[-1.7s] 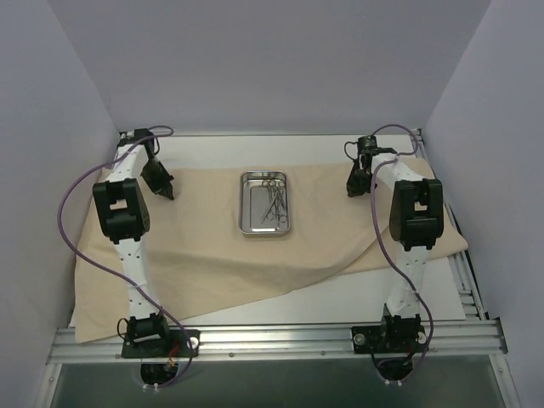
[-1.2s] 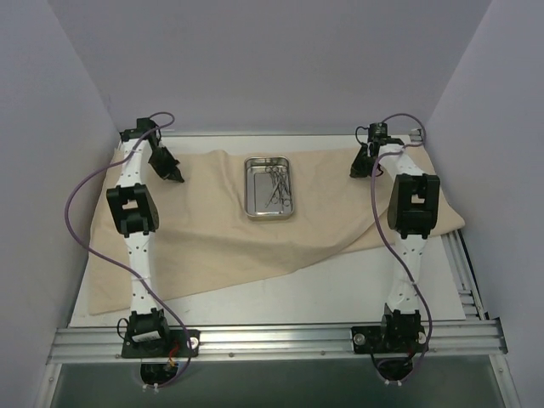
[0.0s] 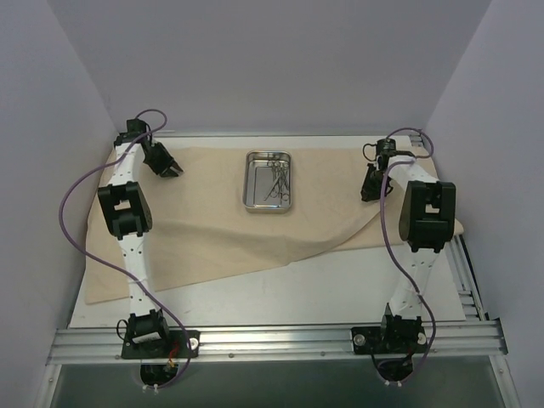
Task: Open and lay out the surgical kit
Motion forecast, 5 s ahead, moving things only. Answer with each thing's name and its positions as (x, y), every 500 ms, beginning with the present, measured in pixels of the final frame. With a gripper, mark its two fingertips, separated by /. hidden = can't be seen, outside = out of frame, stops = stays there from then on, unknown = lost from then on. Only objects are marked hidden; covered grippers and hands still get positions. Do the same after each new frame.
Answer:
beige cloth wrap: (258, 211) (256, 217) (256, 217) (256, 216) (257, 210) (258, 201) (259, 201) (259, 201) (261, 201) (265, 205) (271, 210)
robot's left gripper: (177, 174)/(182, 170) (177, 174)/(181, 169) (177, 176)/(181, 172) (181, 190)/(185, 187) (184, 185)/(187, 182) (187, 179)/(191, 175) stops
robot's right gripper: (363, 199)/(366, 201) (377, 237)/(379, 238) (382, 210)/(384, 212) (385, 196)/(388, 197) (382, 184)/(384, 185) (380, 166)/(386, 170) (401, 158)/(413, 165) (398, 172)/(411, 178) (413, 186)/(415, 187) (429, 252)/(431, 254) (459, 274)/(470, 282)

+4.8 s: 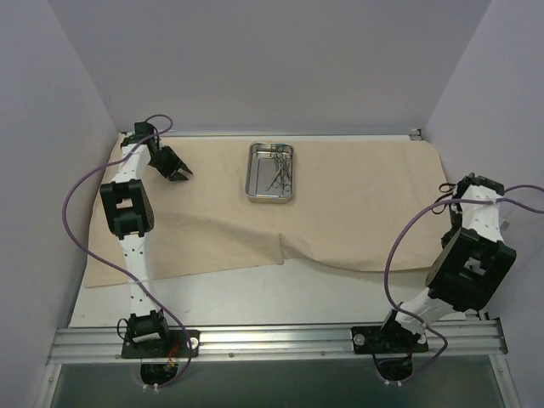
beige cloth wrap: (269, 207) (275, 214) (275, 220) (277, 221) (277, 222) (275, 224) stops
robot's left gripper: (187, 179)/(192, 173) (186, 180)/(193, 171) (174, 187)/(183, 179) (178, 201)/(183, 196) (184, 210)/(188, 207) (171, 209)/(179, 201) (161, 213)/(170, 205) (184, 255)/(184, 255) (186, 270)/(186, 270) (179, 291)/(179, 291) (178, 243)/(178, 243)
robot's right gripper: (454, 270)/(456, 271) (441, 234)/(466, 249) (375, 195)/(382, 197) (374, 197)/(376, 198) (382, 190)/(384, 191) (374, 195)/(376, 196) (350, 191)/(358, 194) (242, 187)/(244, 186) (231, 222)/(233, 222) (229, 212)/(231, 211) (232, 216)/(234, 216)

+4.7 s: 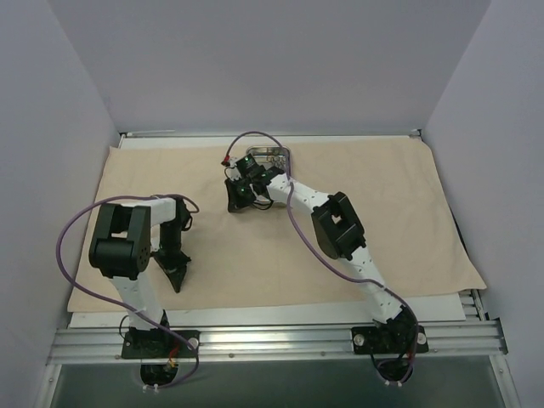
robot's left gripper: (177, 291)/(177, 291) (176, 222)/(176, 222) (171, 217)/(171, 217) (161, 211)/(161, 211) (161, 203)/(166, 200) (172, 213)/(182, 207) (210, 188)/(222, 182) (226, 191)/(240, 185) (211, 193)/(229, 188) (216, 187)/(233, 182) (236, 173)/(253, 171)
robot's right gripper: (230, 210)/(232, 209) (227, 214)/(229, 213) (209, 224)/(210, 223) (219, 253)/(221, 253) (319, 182)/(321, 182) (392, 219)/(398, 221) (412, 246)/(415, 247) (403, 233)/(411, 239) (303, 160)/(326, 163) (288, 179)/(308, 180) (304, 181)/(327, 181)

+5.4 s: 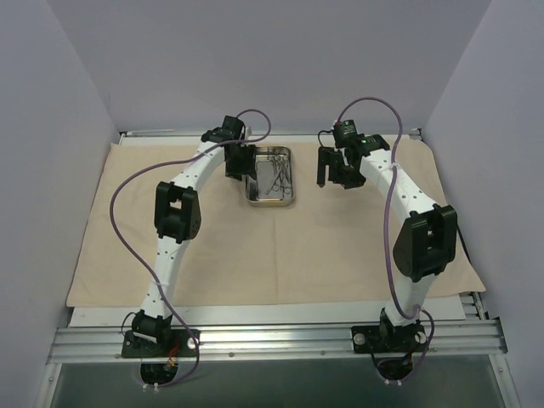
steel instrument tray: (270, 176) (268, 179) (274, 182) (290, 189) (321, 208) (358, 237) (362, 248) stops
steel ring-handled forceps: (281, 172) (280, 177) (286, 183) (301, 190) (332, 209) (370, 239) (373, 249) stops
robot's left gripper: (242, 180)/(256, 179) (249, 179)/(249, 179) (252, 180)/(252, 180) (270, 183)/(270, 183) (308, 207)/(308, 207) (339, 227)/(339, 227) (343, 237)/(343, 237) (337, 228)/(352, 235) (274, 172)/(292, 175) (250, 183)/(266, 184) (239, 181)/(255, 181)
robot's right gripper: (321, 186)/(345, 188) (322, 191)/(346, 193) (307, 183)/(331, 189) (307, 183)/(328, 190) (372, 183)/(392, 196) (384, 202)/(405, 218) (386, 209)/(408, 224) (385, 213)/(407, 228) (375, 233)/(389, 246) (360, 242)/(368, 252) (372, 227)/(382, 234)

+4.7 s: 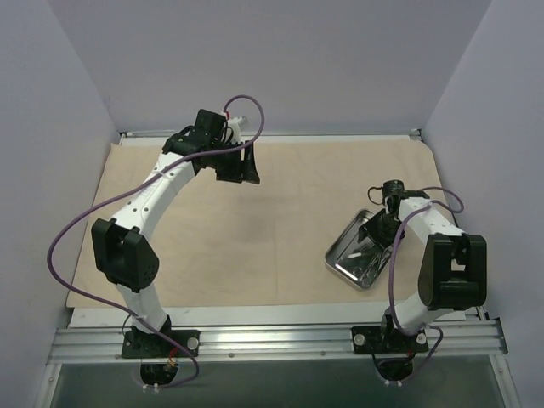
steel ring-handled forceps: (375, 251) (376, 251) (377, 250) (379, 249) (378, 238) (358, 203) (306, 194) (287, 188) (279, 186) (275, 177) (275, 172)
robot's left gripper: (243, 180)/(259, 181) (237, 182)/(253, 181) (235, 181)/(250, 179) (235, 181)/(251, 179) (235, 184)/(250, 181) (252, 181)/(264, 175) (266, 187)/(275, 179) (285, 198)/(292, 192) (290, 193)/(290, 193) (279, 179)/(279, 179) (280, 178)/(280, 178)
robot's right gripper: (360, 242)/(368, 251) (378, 228)/(392, 236) (380, 239)/(388, 243) (381, 244)/(387, 247) (384, 231)/(387, 232) (357, 186)/(360, 187) (294, 182)/(297, 182) (279, 175)/(281, 175) (278, 175)/(284, 175) (282, 179)/(292, 178) (273, 191)/(282, 189)

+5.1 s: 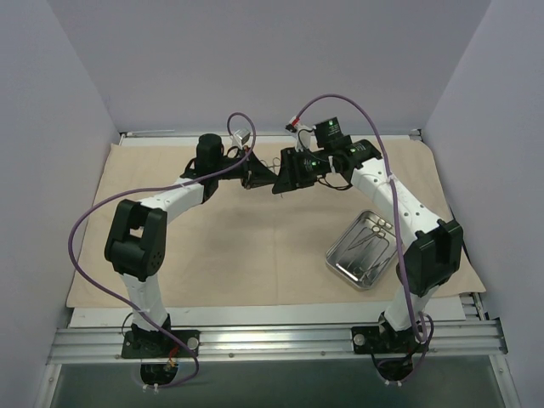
steel ring-handled forceps: (275, 174) (275, 174) (275, 174) (276, 176) (271, 183) (265, 190) (261, 196) (258, 203) (258, 205) (257, 198) (256, 187)
robot's left gripper: (280, 178)/(280, 178) (280, 179)/(280, 179) (280, 179)/(280, 179) (260, 185)/(263, 177) (256, 188)/(260, 182) (248, 181)/(256, 179) (242, 185)/(250, 187) (248, 191)/(254, 193) (253, 199)/(257, 200) (234, 192)/(246, 192) (227, 184)/(240, 172)
robot's right gripper: (274, 191)/(282, 189) (276, 194)/(283, 193) (278, 195)/(281, 195) (287, 201)/(289, 200) (283, 207)/(285, 206) (274, 207)/(276, 207) (274, 217)/(276, 216) (272, 220)/(274, 220) (272, 224)/(273, 223) (273, 223)/(274, 222) (267, 204)/(269, 204)

